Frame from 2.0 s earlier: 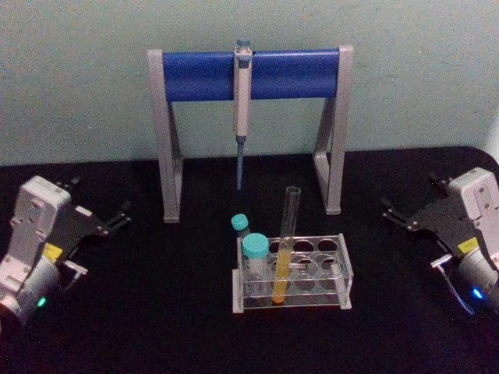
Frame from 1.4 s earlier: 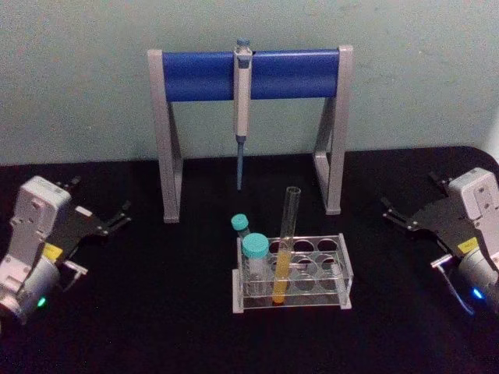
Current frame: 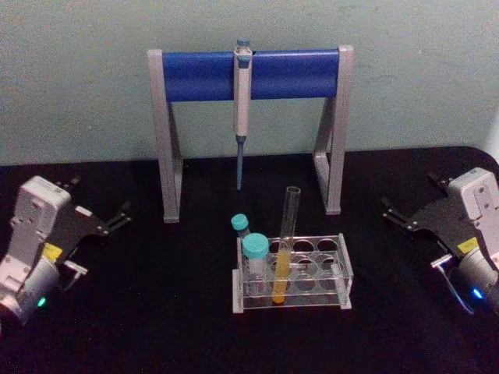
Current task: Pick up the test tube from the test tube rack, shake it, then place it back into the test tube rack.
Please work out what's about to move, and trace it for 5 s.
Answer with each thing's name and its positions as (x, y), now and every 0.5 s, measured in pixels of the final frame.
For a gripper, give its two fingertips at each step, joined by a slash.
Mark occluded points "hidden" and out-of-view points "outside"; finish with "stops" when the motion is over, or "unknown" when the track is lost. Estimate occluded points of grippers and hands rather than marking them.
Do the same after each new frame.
robot's right gripper: (387, 200)/(432, 175) (387, 200)/(432, 175) (379, 205)/(423, 179) (343, 229)/(383, 204) (304, 249)/(337, 223) (276, 239)/(307, 213) (265, 234)/(295, 208) (266, 233)/(294, 208) (273, 226)/(288, 214) (278, 224)/(285, 217) (278, 224)/(285, 218)

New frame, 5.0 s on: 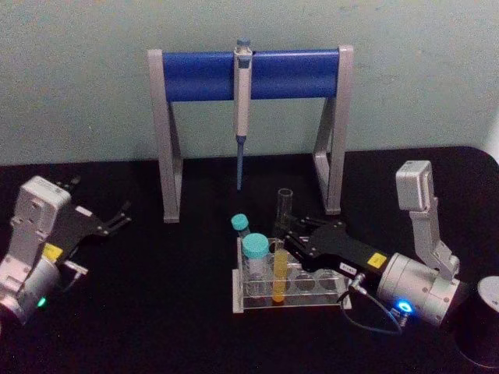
glass test tube with orange liquid: (281, 245) (283, 238) (291, 218) (300, 180) (303, 165) (309, 166) (301, 171) (292, 176) (306, 168) (305, 175) (298, 186)
robot's right gripper: (278, 224)/(285, 218) (280, 223)/(286, 215) (289, 199)/(297, 190) (302, 155)/(310, 147) (299, 147)/(307, 140) (316, 151)/(324, 144) (302, 180)/(310, 172) (287, 161)/(295, 154) (305, 148)/(313, 141) (333, 159)/(342, 152) (300, 181)/(308, 173)

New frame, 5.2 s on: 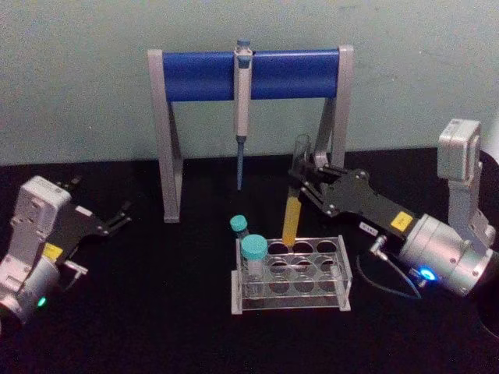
glass test tube with orange liquid: (296, 190) (303, 172) (319, 174) (328, 190) (320, 180) (311, 171) (310, 171) (311, 171) (306, 187) (299, 206) (293, 220)
robot's right gripper: (294, 170)/(302, 163) (302, 152)/(310, 145) (322, 151)/(331, 144) (315, 182)/(323, 174) (295, 161)/(303, 154) (307, 151)/(316, 144) (308, 153)/(317, 146) (309, 153)/(317, 146) (308, 159)/(315, 152) (298, 186)/(305, 178) (291, 200)/(297, 192)

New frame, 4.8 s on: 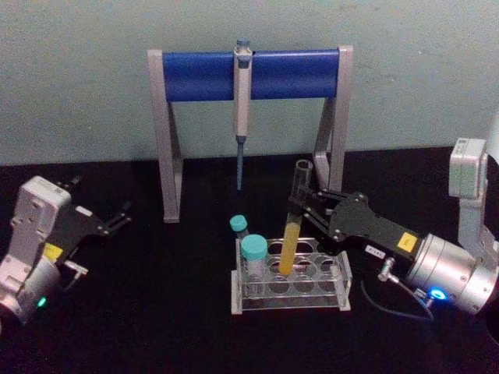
glass test tube with orange liquid: (295, 217) (291, 224) (287, 231) (284, 240) (281, 246) (279, 246) (276, 246) stops
robot's right gripper: (293, 198)/(300, 190) (288, 204)/(294, 196) (284, 214)/(291, 206) (279, 224)/(286, 216) (277, 228)/(284, 220) (278, 228)/(284, 221) (270, 234)/(288, 213) (265, 241)/(294, 208) (266, 231)/(295, 197) (323, 158)/(366, 131) (369, 182)/(417, 168)

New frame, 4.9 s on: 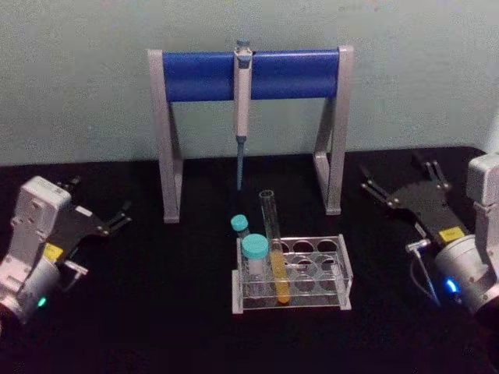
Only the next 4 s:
robot's right gripper: (367, 171)/(416, 156) (366, 214)/(412, 203) (364, 223)/(408, 212) stops

